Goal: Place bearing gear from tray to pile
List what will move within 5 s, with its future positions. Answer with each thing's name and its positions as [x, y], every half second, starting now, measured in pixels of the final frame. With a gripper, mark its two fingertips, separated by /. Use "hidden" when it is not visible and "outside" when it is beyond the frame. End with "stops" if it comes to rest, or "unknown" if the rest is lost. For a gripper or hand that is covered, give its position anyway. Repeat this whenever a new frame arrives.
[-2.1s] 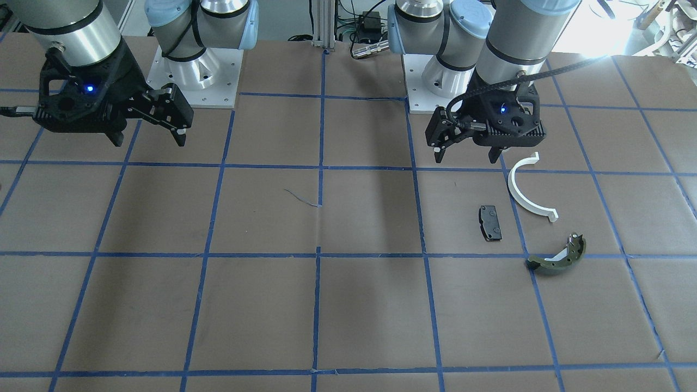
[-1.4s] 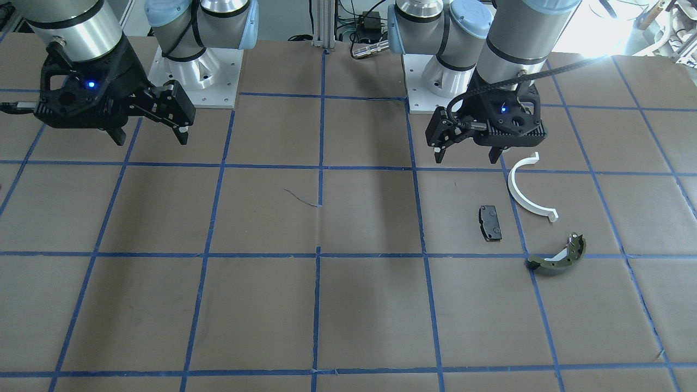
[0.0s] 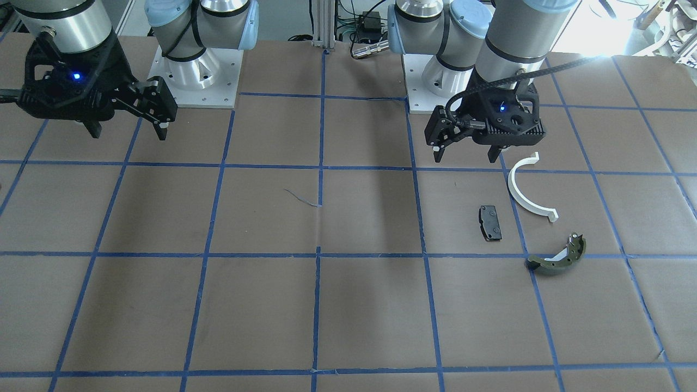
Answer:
robot's right gripper: [158, 133]/[96, 130] [98, 134]/[33, 138] outside outside outside outside outside outside outside outside outside

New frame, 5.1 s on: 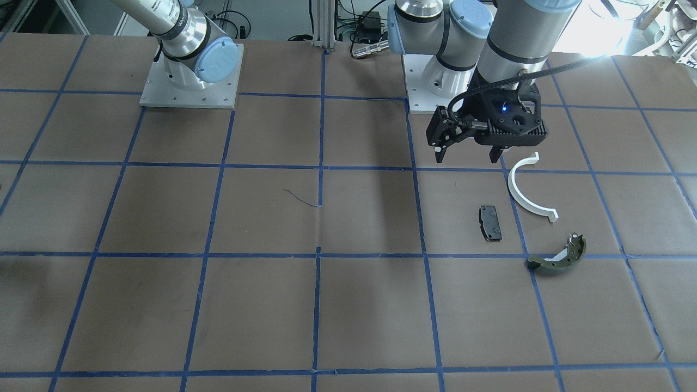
robot's left gripper: [489, 160]/[440, 160] [489, 160]/[440, 160] [489, 160]/[440, 160] [489, 160]/[440, 160] [489, 160]/[440, 160] [490, 160]/[440, 160] [490, 160]/[440, 160] [486, 161]/[437, 160] [484, 162]/[435, 161] [479, 170]/[431, 170] [428, 189]/[383, 189]
robot's right gripper: outside outside [123, 250]/[110, 251] [276, 236]/[264, 235] [326, 221]/[316, 220] [332, 218]/[322, 217] [334, 219]/[324, 218] [348, 216]/[339, 214] [351, 217]/[330, 214] [317, 224]/[276, 219] [204, 213]/[155, 214]

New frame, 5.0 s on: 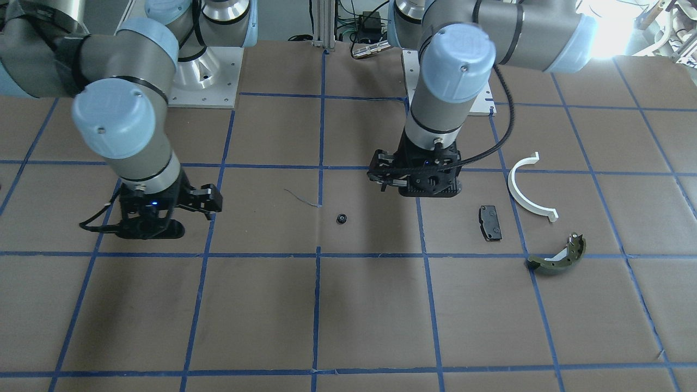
robot's left gripper: [432, 188]/[387, 187] [371, 211]/[331, 213] [358, 217]/[320, 218] [356, 222]/[319, 222] [353, 225]/[321, 225] [343, 227]/[330, 227] [342, 226]/[332, 226] [340, 228]/[334, 228] [347, 235]/[340, 235] [406, 245]/[399, 244] [483, 253]/[476, 251]
robot's right gripper: [212, 214]/[164, 214] [87, 206]/[33, 212] outside outside outside outside outside outside outside outside outside

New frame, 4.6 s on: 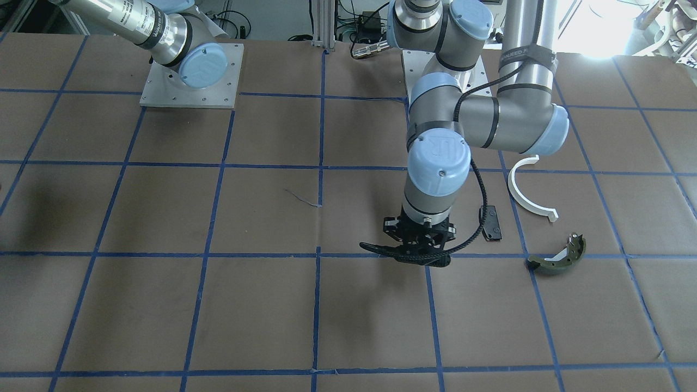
robot's left gripper: [415, 246]/[408, 246] [489, 253]/[482, 250] [525, 243]/[519, 240] [524, 245]/[518, 242] [523, 247]/[516, 244] [541, 253]/[506, 237] [541, 244]/[498, 231] [516, 192]/[465, 188] [483, 142]/[433, 143] [476, 148]/[428, 148] [484, 150]/[433, 150]
robot's right gripper: outside outside outside outside outside outside [18, 265]/[4, 269] [153, 250]/[141, 251] [241, 232]/[230, 232] [279, 221]/[269, 221] [288, 213]/[278, 212]

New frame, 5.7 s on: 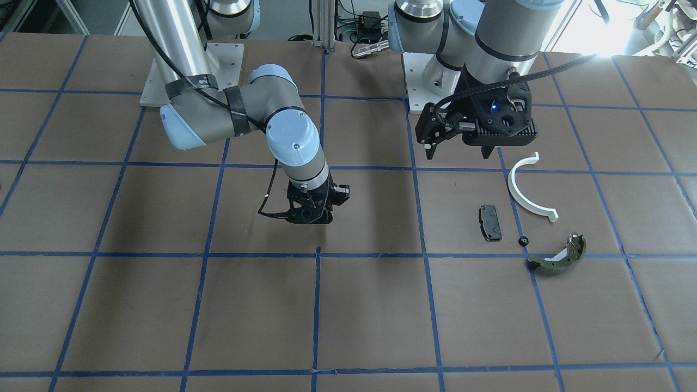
robot's left gripper: [482, 155]/[431, 156] [481, 156]/[430, 157] [476, 165]/[426, 164] [418, 176]/[374, 174] [377, 194]/[338, 194] [361, 203]/[324, 202] [353, 212]/[317, 210] [346, 217]/[318, 216] [337, 218]/[328, 218] [347, 214]/[338, 213] [394, 203]/[384, 202]
robot's right gripper: [327, 206]/[317, 206] [320, 220]/[290, 223] [227, 202]/[179, 207] [187, 126]/[130, 131] [180, 112]/[123, 111] [175, 115]/[116, 113] [189, 127]/[132, 127] [178, 132]/[120, 129] stops

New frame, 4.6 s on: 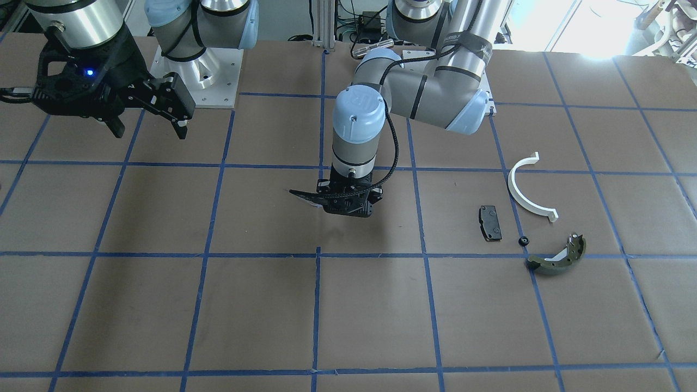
robot's left gripper: [351, 212]/[342, 211] [400, 202]/[390, 201] [462, 202]/[452, 199] [509, 217]/[500, 214] [520, 226]/[510, 222] [516, 225]/[507, 221] [516, 224]/[506, 220] [538, 226]/[504, 214] [573, 222]/[529, 208] [542, 187]/[490, 182] [482, 135]/[429, 134]

